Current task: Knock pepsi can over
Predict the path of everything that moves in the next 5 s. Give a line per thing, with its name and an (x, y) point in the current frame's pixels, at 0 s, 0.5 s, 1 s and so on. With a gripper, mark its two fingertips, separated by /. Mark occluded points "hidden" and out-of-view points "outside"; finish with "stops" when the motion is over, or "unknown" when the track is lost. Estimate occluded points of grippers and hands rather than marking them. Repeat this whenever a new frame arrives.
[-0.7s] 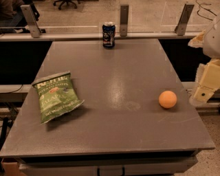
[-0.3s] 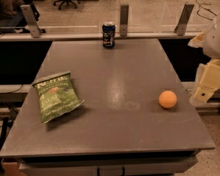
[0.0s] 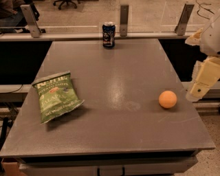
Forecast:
blue pepsi can: (109, 35) (109, 35) (109, 35) (109, 35) (109, 35) (109, 35) (109, 35) (109, 35) (109, 35) (108, 35) (104, 36)
robot gripper: (190, 99)/(186, 42) (174, 80)/(179, 33) (159, 64)/(170, 24) (148, 54)/(163, 18) (144, 53)/(161, 19) (131, 49)/(149, 22) (119, 46)/(138, 25) (112, 45)/(127, 26) (104, 43)/(116, 27) (98, 41)/(106, 29) (95, 38)/(99, 32)

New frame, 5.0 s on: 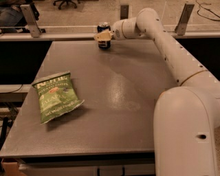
blue pepsi can: (104, 36) (112, 31) (121, 27) (131, 35) (141, 48) (144, 55) (144, 59) (140, 65) (135, 71) (134, 69) (133, 68)
robot gripper: (95, 38)/(99, 32) (104, 34)/(107, 28) (113, 31)/(115, 24) (124, 41)/(125, 33) (135, 54)/(136, 46) (139, 63)/(139, 54) (139, 68)/(140, 59) (141, 71)/(138, 51) (142, 75)/(135, 43) (147, 70)/(143, 37) (161, 58)/(165, 24)

